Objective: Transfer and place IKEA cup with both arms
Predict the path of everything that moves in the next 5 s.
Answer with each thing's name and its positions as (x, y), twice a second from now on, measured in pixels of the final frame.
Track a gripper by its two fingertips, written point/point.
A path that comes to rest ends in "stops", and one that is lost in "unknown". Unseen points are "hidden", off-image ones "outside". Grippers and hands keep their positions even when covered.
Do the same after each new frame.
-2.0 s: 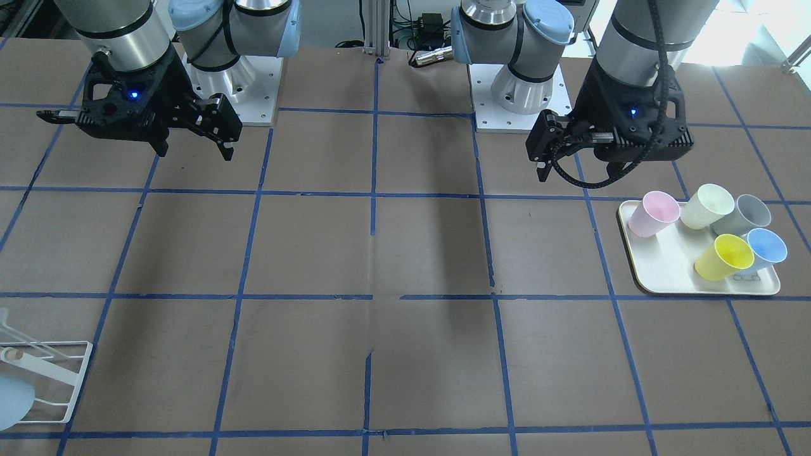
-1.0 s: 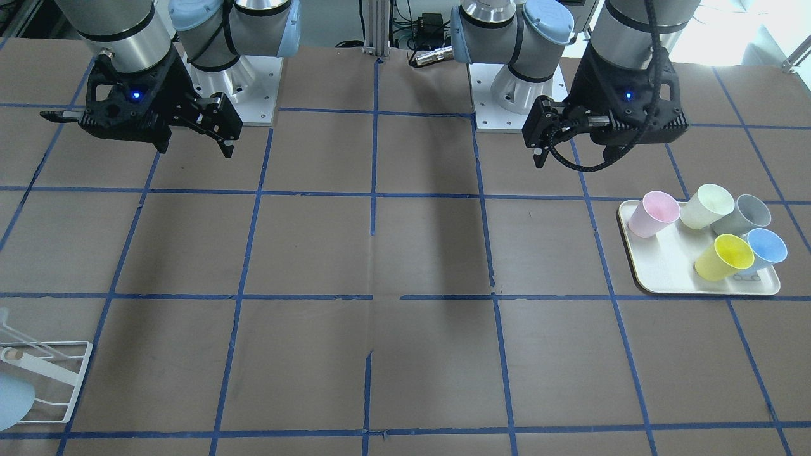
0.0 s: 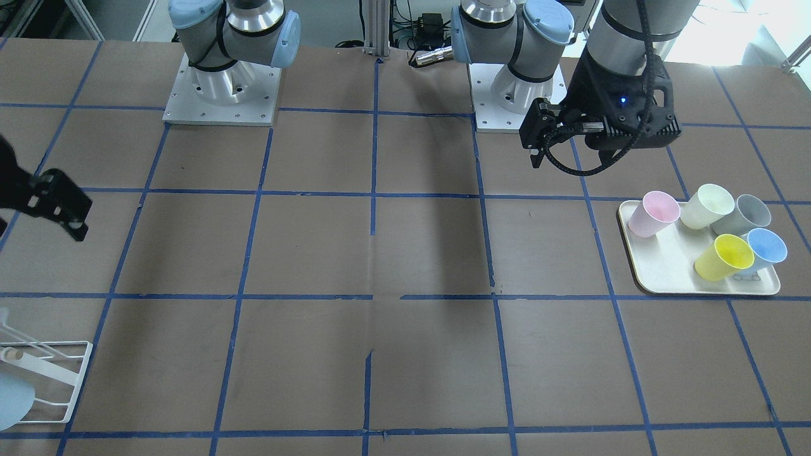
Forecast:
light blue cup: (3, 404) (3, 404) (3, 404) (3, 404) (3, 404) (2, 404) (2, 406) (1, 407) (0, 405) (30, 352) (67, 302)
robot's left gripper: (599, 160)/(537, 164) (598, 164)/(537, 167) (599, 166)/(537, 169) (599, 167)/(537, 170) (599, 167)/(537, 170) (599, 167)/(538, 170) (600, 167)/(538, 170) (600, 167)/(538, 170) (600, 166)/(538, 170) (598, 166)/(537, 169) (583, 167)/(525, 165)
robot's right gripper: (79, 242)/(5, 240) (11, 303)/outside outside (8, 383)/outside (19, 391)/outside (21, 390)/outside (24, 388)/outside (18, 390)/outside outside outside (93, 265)/(51, 280)

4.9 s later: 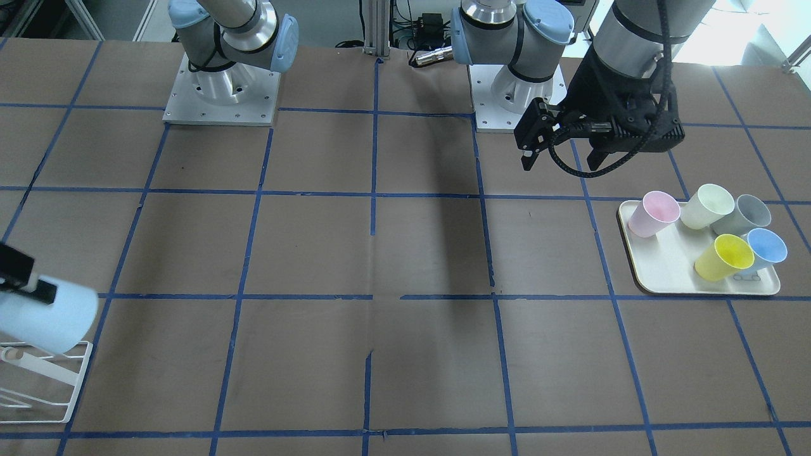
light blue cup: (51, 314) (108, 273) (165, 232) (225, 190) (286, 149) (340, 111) (350, 98) (359, 87) (365, 85) (369, 83) (372, 81)
robot's left gripper: (589, 166)/(529, 167) (560, 167)/(510, 158) (508, 144)/(474, 113) (488, 148)/(464, 110) (479, 153)/(458, 113) (451, 139)/(442, 85) (435, 121)/(432, 67) (411, 111)/(406, 58) (398, 85)/(393, 23) (396, 91)/(387, 22) (391, 92)/(382, 27)
robot's right gripper: (47, 301)/outside (174, 193)/(130, 210) (209, 193)/(163, 200) (246, 170)/(207, 178) (316, 126)/(287, 146) (346, 87)/(332, 112) (348, 75)/(350, 101) (349, 71)/(354, 96) (353, 71)/(358, 96) (359, 67)/(363, 92) (363, 65)/(366, 90)

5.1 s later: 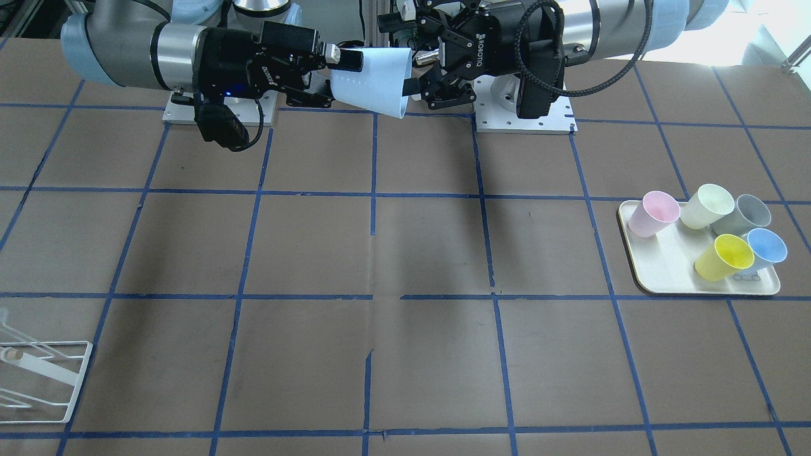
light blue cup: (373, 81) (373, 81) (373, 81) (373, 81) (373, 80) (378, 91) (384, 102) (424, 126) (508, 164) (586, 201) (628, 226)
robot's left gripper: (387, 90)/(378, 26) (371, 77)/(364, 39) (369, 69)/(363, 39) (369, 66)/(364, 38) (367, 59)/(365, 51) (367, 65)/(366, 58) (369, 66)/(368, 63) (397, 112)/(396, 110) (461, 176)/(460, 175) (582, 195)/(581, 196) (689, 220)/(687, 221)
robot's right gripper: (364, 65)/(367, 90) (365, 64)/(367, 90) (365, 65)/(367, 90) (365, 65)/(367, 90) (364, 64)/(368, 89) (357, 62)/(362, 93) (345, 76)/(348, 104) (303, 112)/(303, 133) (280, 145)/(257, 156) (231, 161)/(188, 158) (235, 150)/(179, 141)

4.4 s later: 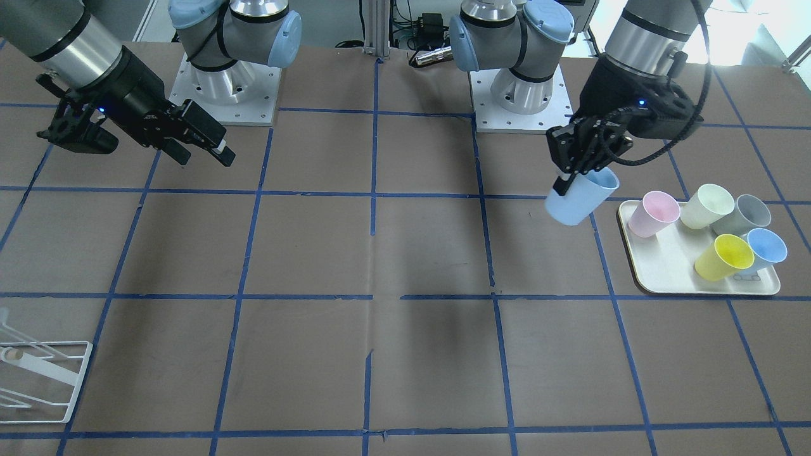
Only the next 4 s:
light blue cup: (580, 198) (622, 223) (664, 248) (697, 270) (682, 269) (667, 267) stops
robot's left gripper: (561, 194)/(559, 194) (682, 215)/(680, 215) (700, 256)/(699, 256) (685, 266)/(683, 266) (664, 266)/(662, 266) (667, 265)/(656, 265) (702, 251)/(659, 249) (697, 245)/(647, 245) (602, 223)/(544, 230)
robot's right gripper: (235, 161)/(195, 160) (234, 153)/(179, 144) (230, 136)/(171, 128) (217, 134)/(157, 127) stops

